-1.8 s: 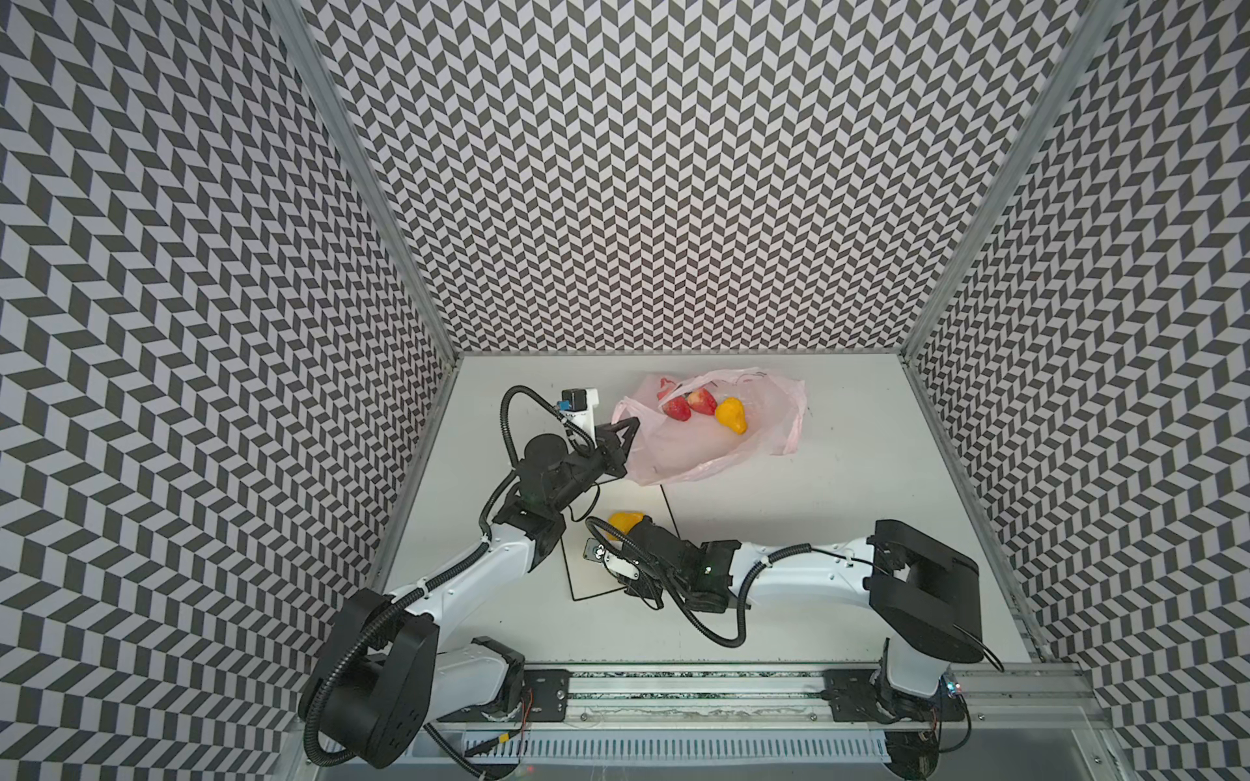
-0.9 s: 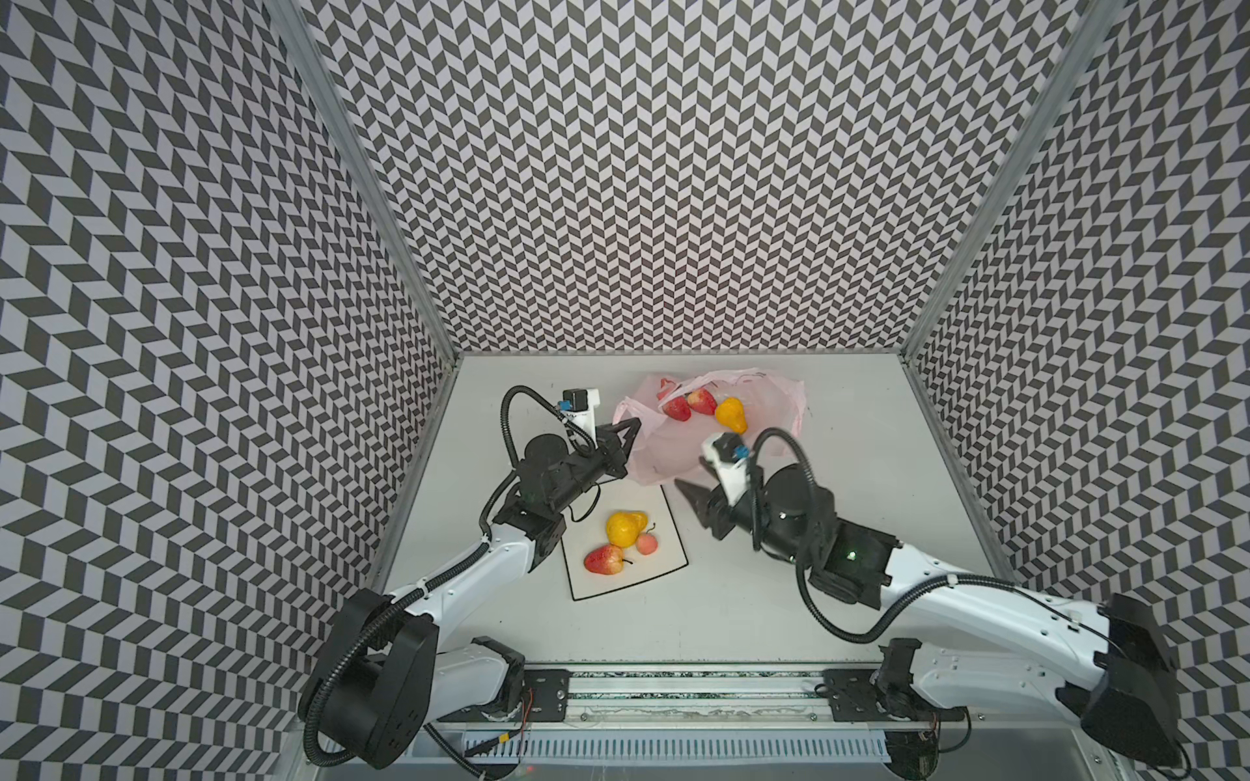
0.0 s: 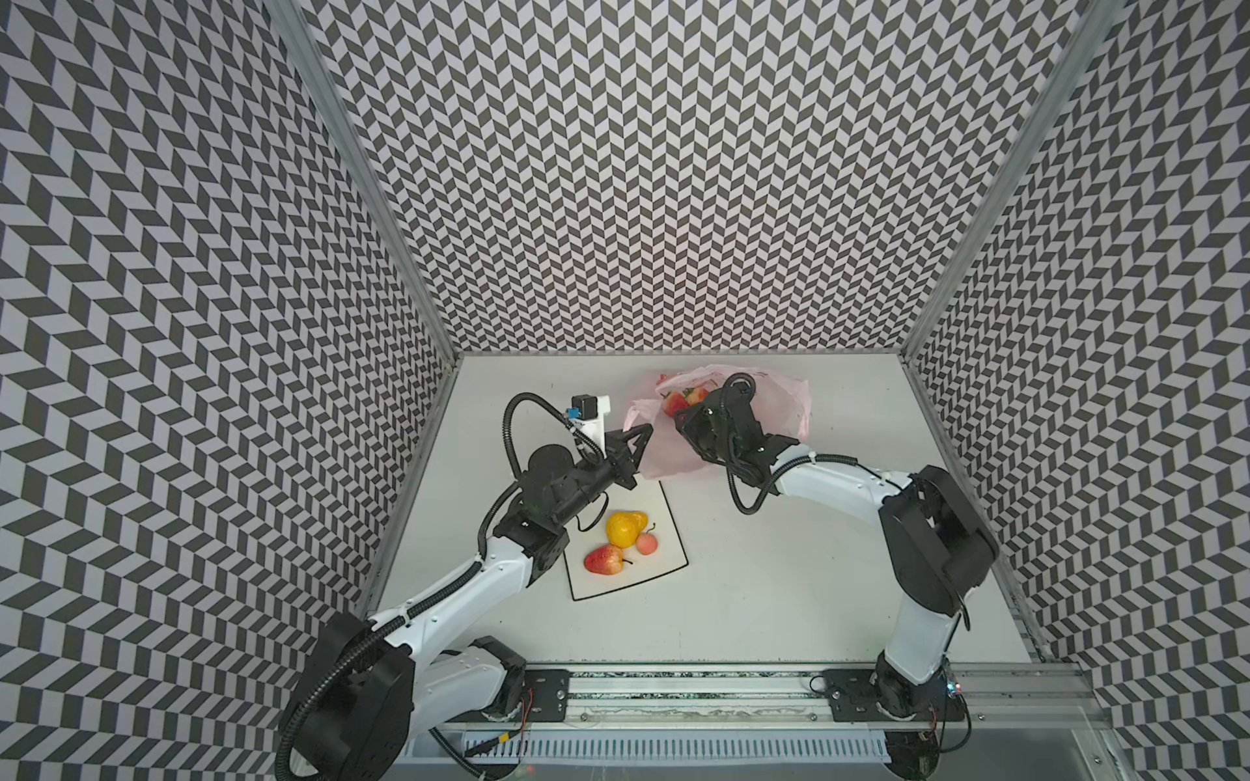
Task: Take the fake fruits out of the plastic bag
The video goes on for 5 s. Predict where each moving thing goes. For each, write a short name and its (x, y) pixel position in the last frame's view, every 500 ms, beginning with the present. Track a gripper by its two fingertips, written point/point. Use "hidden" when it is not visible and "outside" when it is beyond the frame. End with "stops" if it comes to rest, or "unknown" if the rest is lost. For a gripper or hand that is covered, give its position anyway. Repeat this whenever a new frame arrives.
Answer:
pink plastic bag: (715, 420) (722, 420) (729, 418) (735, 414) (738, 412) (741, 415) (749, 420) (751, 421) (759, 426) (750, 428) (749, 428)
yellow fake pear: hidden hidden (729, 414) (735, 414) (736, 412) hidden (759, 418) (762, 419) (761, 430) (757, 430) (730, 450)
red fake strawberry: (676, 404) (676, 409) (696, 404) (709, 408) (713, 409) (723, 413) (732, 417) (736, 420) (727, 419) (732, 414) (740, 410)
red fake strawberry: (697, 396) (697, 402) (709, 406) hidden hidden hidden hidden hidden (738, 418) (753, 414) (765, 411)
left gripper: (650, 424)/(652, 428) (659, 431)/(661, 434) (675, 455)/(677, 458) (697, 477)/(699, 481) (696, 486)/(698, 490) (691, 486)/(693, 490) (690, 486)/(692, 490) (686, 486)/(688, 490) (679, 479)/(681, 483) (672, 452)/(674, 456) (666, 426)/(668, 430)
right gripper: (678, 420)/(691, 433) (685, 401)/(697, 423) (716, 396)/(727, 424) (727, 398)/(738, 425) (728, 398)/(742, 424) (735, 398)/(749, 425) (745, 400)/(759, 428) (754, 405)/(766, 430) (755, 415)/(768, 442) (748, 420)/(762, 445) (722, 440)/(724, 467)

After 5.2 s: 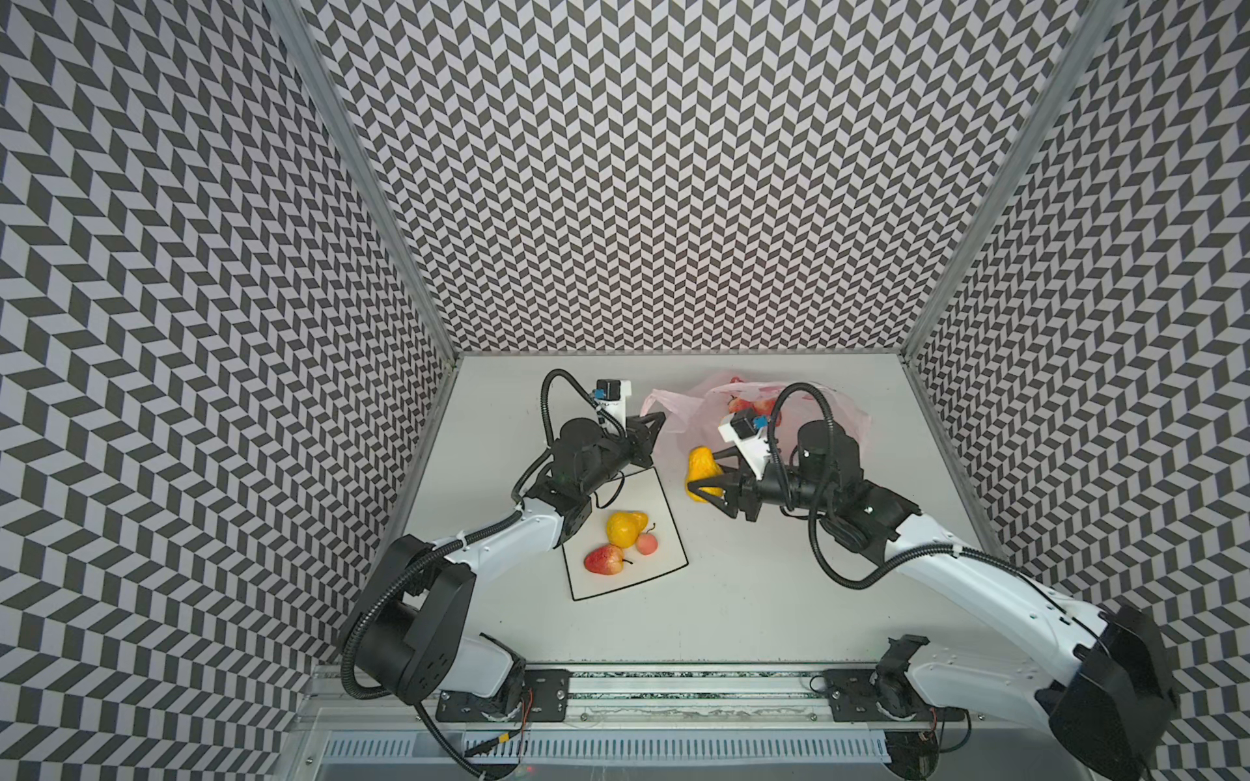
yellow fake pear: (703, 473) (671, 498) (652, 484) (637, 488) (624, 493) (625, 492) (625, 492) (625, 492) hidden hidden hidden
left gripper: (664, 414)/(666, 418) (663, 405)/(665, 408) (662, 402)/(664, 406) (660, 396)/(662, 400) (661, 391)/(663, 395) (667, 398)/(669, 402) (673, 407)/(674, 411) (677, 417)/(679, 420) (701, 447)/(703, 451) (716, 461)/(718, 465) (714, 465)/(716, 469)
right gripper: (699, 459)/(689, 488) (670, 484)/(658, 513) (650, 473)/(641, 496) (643, 474)/(636, 502) (660, 463)/(662, 495) (703, 433)/(717, 463) (699, 424)/(712, 452) (708, 411)/(721, 437) (727, 408)/(727, 437) (721, 400)/(727, 428) (720, 398)/(726, 427)

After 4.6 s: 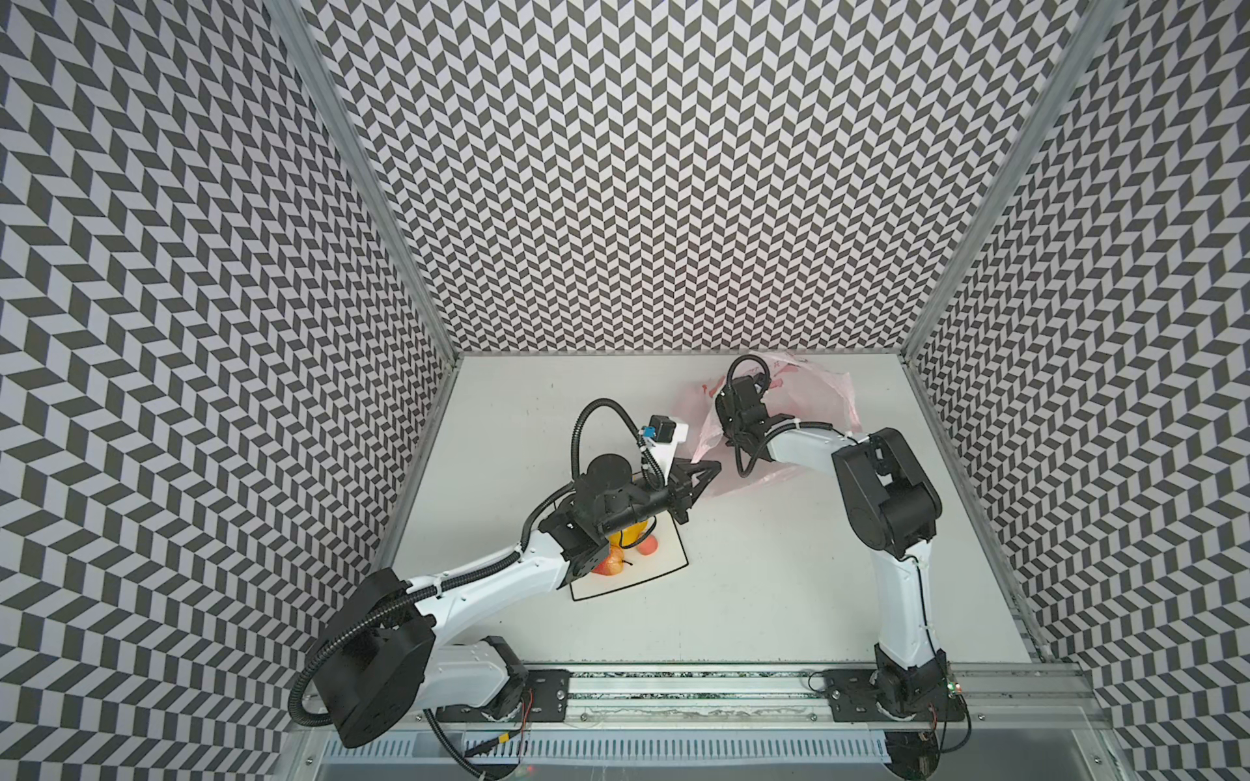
pink plastic bag: (766, 422) (760, 425) (758, 424) (753, 421) (752, 420) (751, 412) (749, 403) (742, 400) stops
red fake strawberry: hidden hidden hidden (734, 424) (745, 425) (712, 459) (662, 499) (603, 528) (592, 533) stops
red fake strawberry: hidden hidden hidden (734, 402) (742, 398) (749, 392) stops
left gripper: (719, 463)/(721, 467) (712, 466)/(714, 469) (703, 462)/(705, 466) (690, 451)/(692, 455) (683, 430)/(685, 434) (679, 416)/(681, 420) (673, 401)/(675, 405) (660, 384)/(661, 388) (646, 390)/(648, 394) stops
right gripper: (719, 398)/(727, 426) (720, 398)/(725, 427) (721, 402)/(725, 431) (727, 410)/(722, 436) (744, 410)/(738, 437) (713, 444)/(703, 472) (664, 485)/(651, 513) (608, 514)/(597, 541) (594, 517)/(586, 545) stops

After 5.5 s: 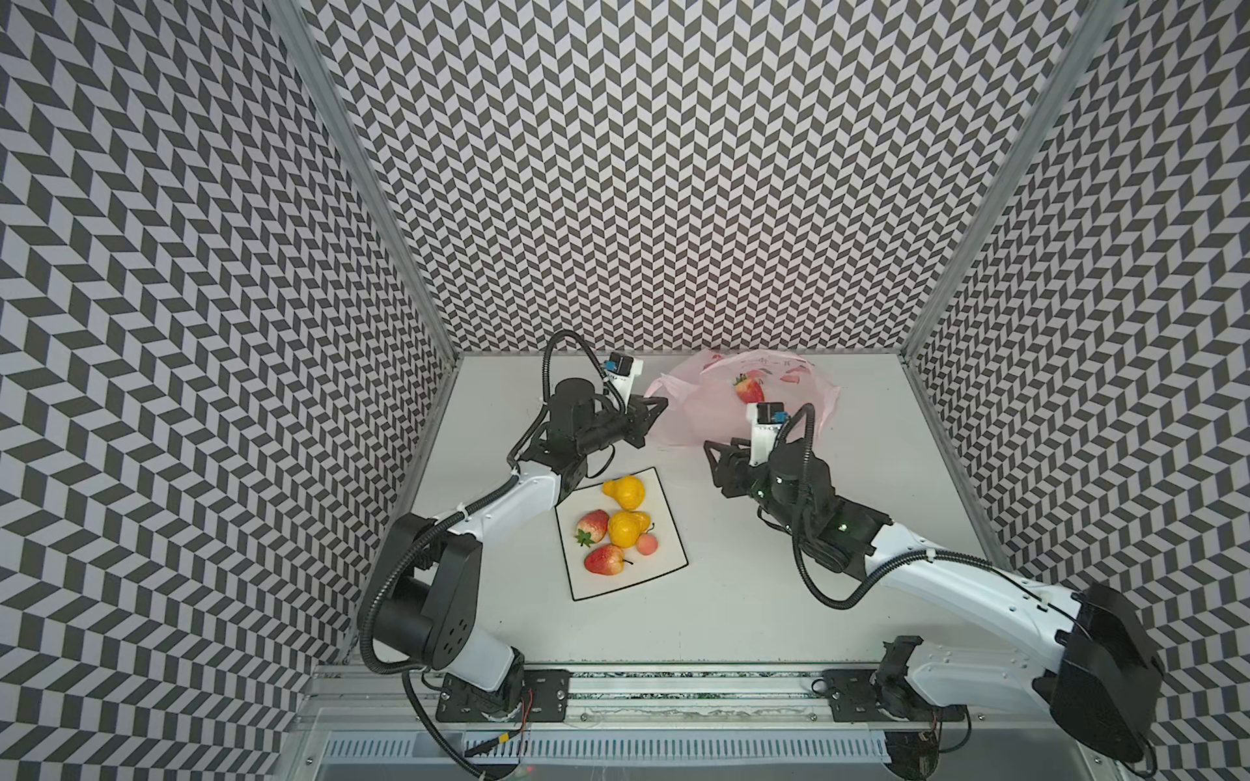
pink plastic bag: (742, 400) (749, 405) (756, 409) (761, 410) (766, 410) (771, 410) (765, 418) (758, 428) (751, 423) stops
red fake strawberry: (748, 389) (744, 390) (741, 392) hidden hidden hidden hidden hidden hidden hidden (742, 437)
left gripper: (666, 398)/(668, 402) (671, 403)/(673, 407) (677, 407)/(679, 411) (694, 427)/(696, 431) (715, 450)/(717, 454) (736, 474)/(738, 478) (728, 475)/(730, 479) (713, 471)/(715, 474) (713, 471)/(715, 474) (709, 468)/(711, 472) (703, 465)/(705, 469)
right gripper: (705, 443)/(717, 480) (707, 422)/(719, 454) (709, 401)/(722, 427) (717, 397)/(726, 421) (727, 398)/(731, 421) (736, 398)/(735, 420) (740, 404)/(735, 425) (742, 410)/(734, 432) (729, 407)/(726, 433) (730, 410)/(726, 436) (734, 416)/(727, 439)

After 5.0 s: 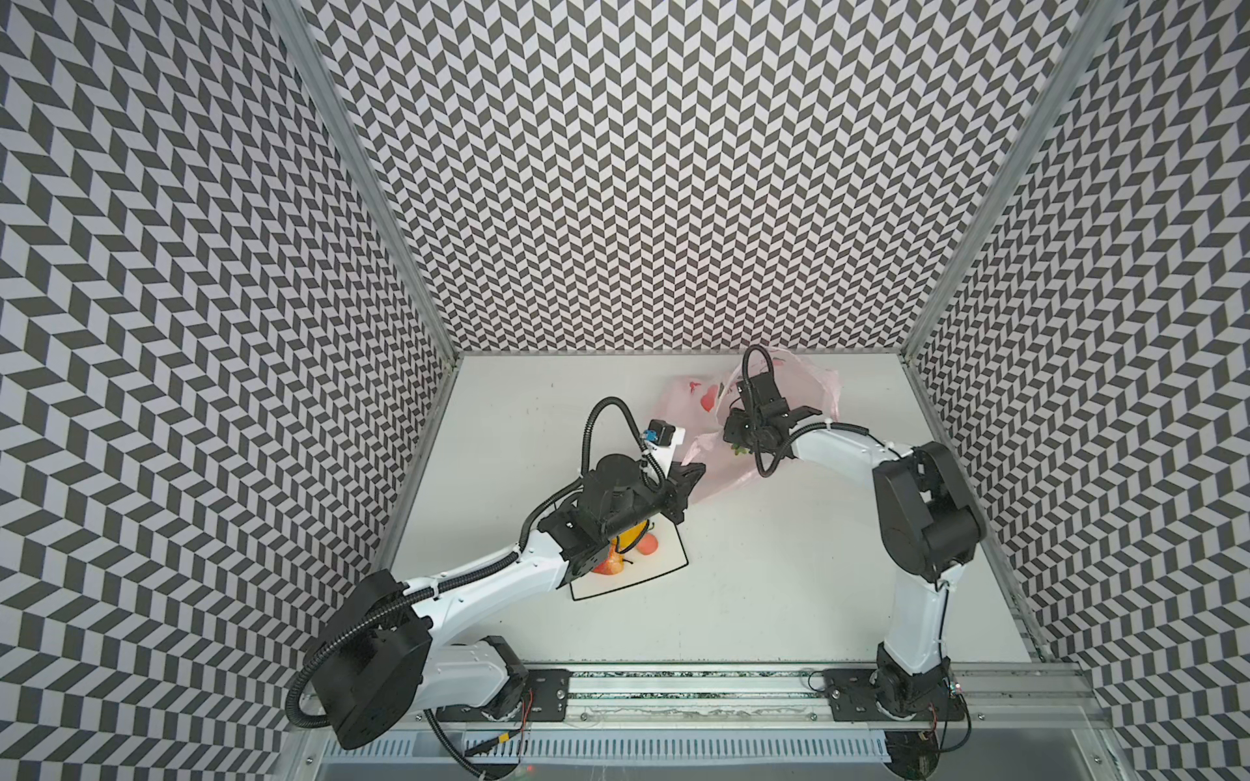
red fake strawberry: (742, 437) (742, 441) (729, 469) (713, 454) (703, 424) hidden hidden hidden (596, 498) stops
left gripper: (703, 465)/(705, 469) (693, 438)/(695, 442) (700, 432)/(702, 435) (669, 431)/(668, 460) (610, 429)/(612, 482) (552, 438)/(569, 488) (502, 445)/(532, 492) (512, 439)/(541, 484) (516, 433)/(544, 474) (510, 437)/(533, 475) (534, 448)/(547, 489)
right gripper: (734, 416)/(727, 439) (736, 426)/(736, 450) (723, 456)/(725, 478) (706, 447)/(711, 469) (676, 435)/(683, 457) (628, 462)/(627, 485) (586, 486)/(577, 510) (628, 464)/(634, 495) (716, 438)/(729, 475) (855, 435)/(843, 469) (830, 448)/(822, 484)

